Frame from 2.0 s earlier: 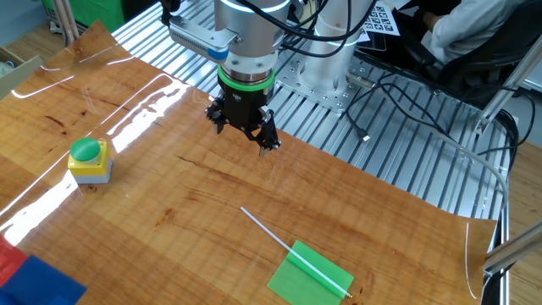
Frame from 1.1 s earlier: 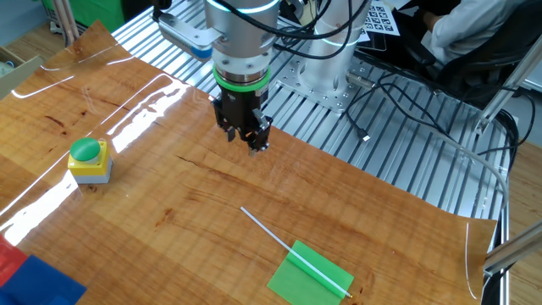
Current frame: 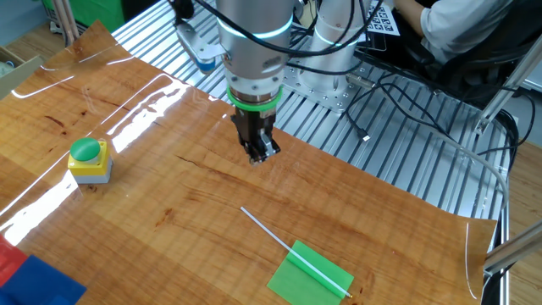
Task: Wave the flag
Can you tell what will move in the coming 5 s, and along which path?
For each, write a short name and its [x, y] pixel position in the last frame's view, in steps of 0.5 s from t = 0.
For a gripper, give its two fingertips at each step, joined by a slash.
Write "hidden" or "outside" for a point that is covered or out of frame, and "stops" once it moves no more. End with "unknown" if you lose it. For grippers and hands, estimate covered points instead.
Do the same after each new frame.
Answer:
gripper: [256, 162]/[256, 162] [264, 170]/[264, 170] [271, 178]/[271, 178] [273, 186]/[273, 186] [271, 195]/[271, 195] stops

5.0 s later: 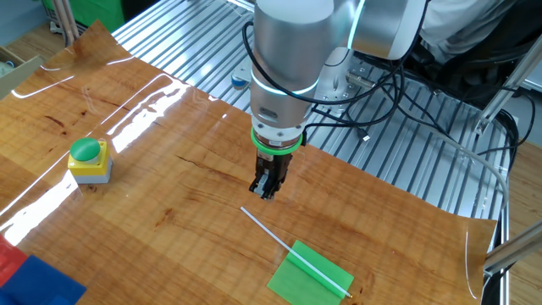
green flag on white stick: [306, 269] [306, 269] [306, 269] [306, 269] [306, 269] [306, 269] [306, 269] [308, 268] [313, 266] [314, 264] [318, 258]
gripper: [269, 197]/[270, 196] [267, 204]/[272, 197] [268, 208]/[273, 202] [271, 220]/[276, 213] [269, 228]/[274, 221] [268, 231]/[273, 224] [268, 233]/[273, 227] [269, 231]/[274, 224] [274, 227]/[275, 226] [275, 226]/[275, 225] [277, 216]/[277, 215]

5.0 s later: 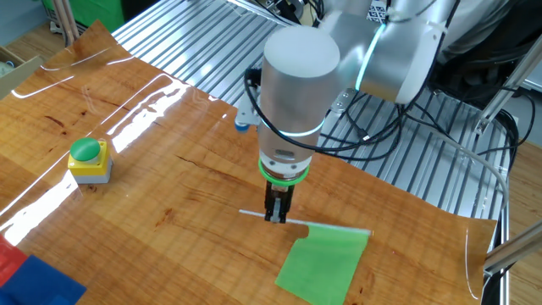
green flag on white stick: [318, 258] [327, 239] [316, 207] [288, 177] [269, 160] [251, 146] [240, 138] [256, 140] [272, 142] [272, 142] [255, 140]
gripper: [277, 218]/[277, 217] [273, 208]/[273, 206] [254, 191]/[253, 190] [232, 175]/[231, 174] [219, 159]/[218, 159] [206, 151]/[205, 151] [193, 143]/[191, 142] [199, 140]/[198, 139] [225, 151]/[224, 150] [242, 158]/[241, 157] [220, 159]/[219, 158]

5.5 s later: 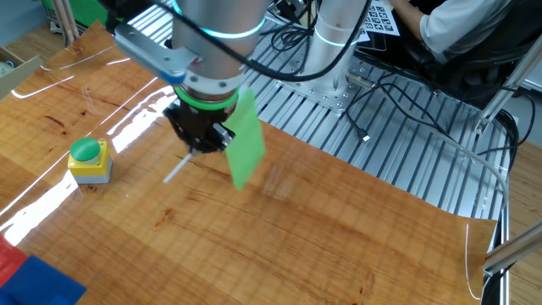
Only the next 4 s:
green flag on white stick: [238, 139] [207, 131] [196, 128] [234, 138] [271, 148] [269, 154] [252, 152] [238, 148] [233, 147]
gripper: [185, 146]/[184, 145] [171, 139]/[170, 139] [196, 143]/[195, 143] [222, 149]/[221, 149] [227, 154]/[226, 153] [212, 159]/[211, 158] [204, 161]/[203, 160] stops

